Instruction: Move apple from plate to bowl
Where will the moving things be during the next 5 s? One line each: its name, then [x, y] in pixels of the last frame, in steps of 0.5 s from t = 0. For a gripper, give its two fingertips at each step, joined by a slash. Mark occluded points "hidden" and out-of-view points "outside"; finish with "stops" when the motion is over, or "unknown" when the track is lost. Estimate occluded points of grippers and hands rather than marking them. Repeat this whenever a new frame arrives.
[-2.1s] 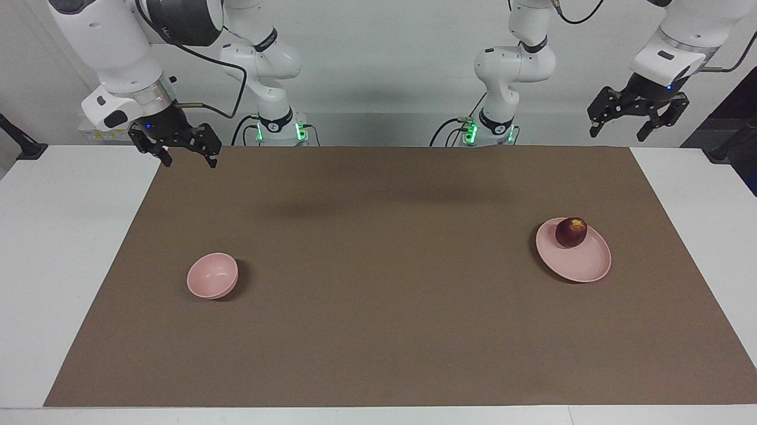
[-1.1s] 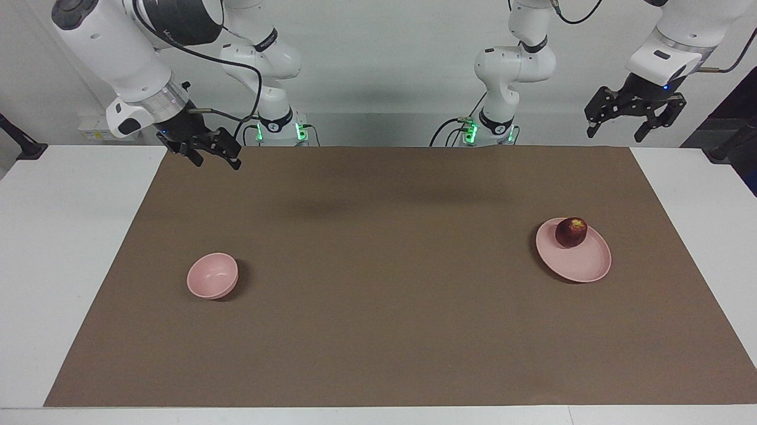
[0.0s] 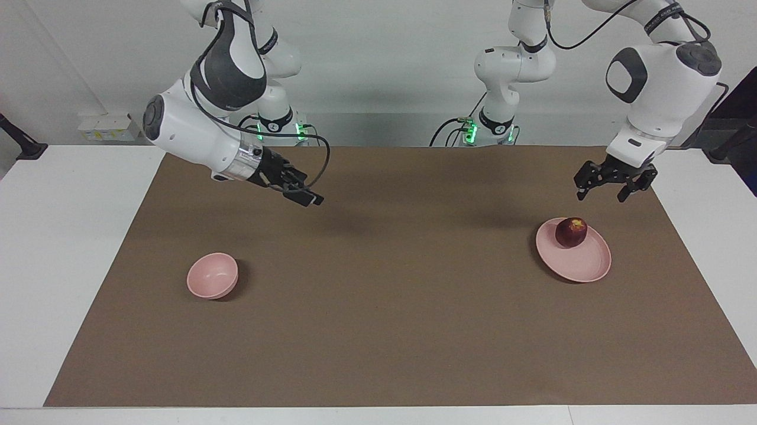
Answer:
red apple: [571, 231] [571, 231] [571, 231] [572, 229] [572, 226] [550, 223] [513, 220] [482, 214] [457, 205] [443, 200] [436, 196]
robot's left gripper: [582, 198]/[619, 199] [565, 215]/[598, 216] [558, 233]/[590, 234] [562, 233]/[586, 234] [563, 231]/[588, 232] [547, 223]/[570, 225] [509, 220]/[525, 225] [485, 214]/[496, 222] [460, 204]/[467, 213] [448, 199]/[455, 209] [438, 195]/[446, 205]
robot's right gripper: [306, 179]/[321, 200] [348, 187]/[356, 213] [374, 198]/[380, 225] [398, 207]/[402, 234] [402, 194]/[407, 223] [401, 190]/[407, 219] [401, 191]/[407, 219] [402, 190]/[408, 219] [420, 194]/[426, 221] [428, 191]/[434, 217] [436, 187]/[440, 214]

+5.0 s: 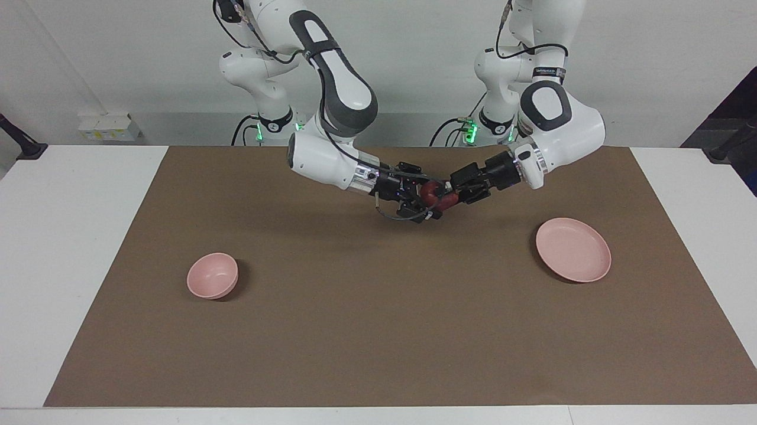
red apple: [435, 196] [435, 196] [432, 199] [406, 222] [355, 246] [305, 261] [248, 273] [210, 277] [210, 270] stops
robot's left gripper: [438, 195]/[446, 205] [439, 196]/[447, 205] [439, 193]/[453, 203] [461, 204]/[491, 212] [517, 217]/[553, 222] [568, 194]/[610, 197] [593, 140]/[638, 143] stops
robot's right gripper: [436, 187]/[441, 214] [439, 188]/[443, 211] [437, 190]/[440, 213] [402, 218]/[406, 238] [346, 243]/[356, 261] [302, 256]/[321, 271] [236, 271]/[261, 285] [190, 278]/[217, 289] [199, 269]/[225, 280] [200, 266]/[229, 278] [196, 264]/[226, 277]

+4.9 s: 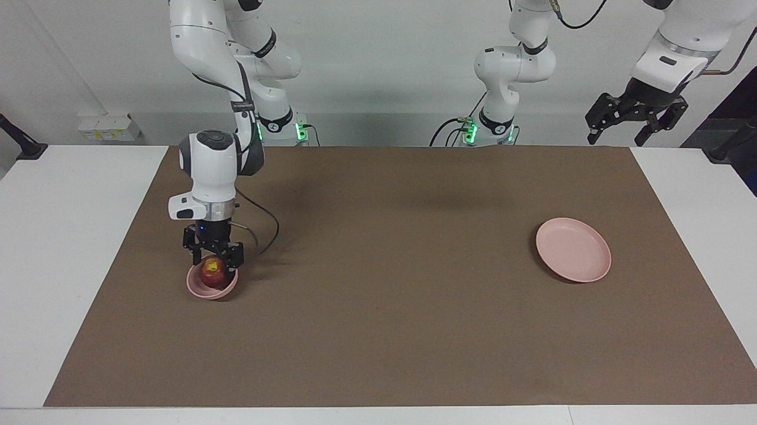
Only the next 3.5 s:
robot's right gripper: [198, 265]/[227, 277] [194, 258]/[224, 272] [200, 249]/[232, 259] [190, 214]/[228, 220] [183, 162]/[224, 166] [176, 145]/[217, 149] [175, 145]/[217, 148] [167, 145]/[210, 148]

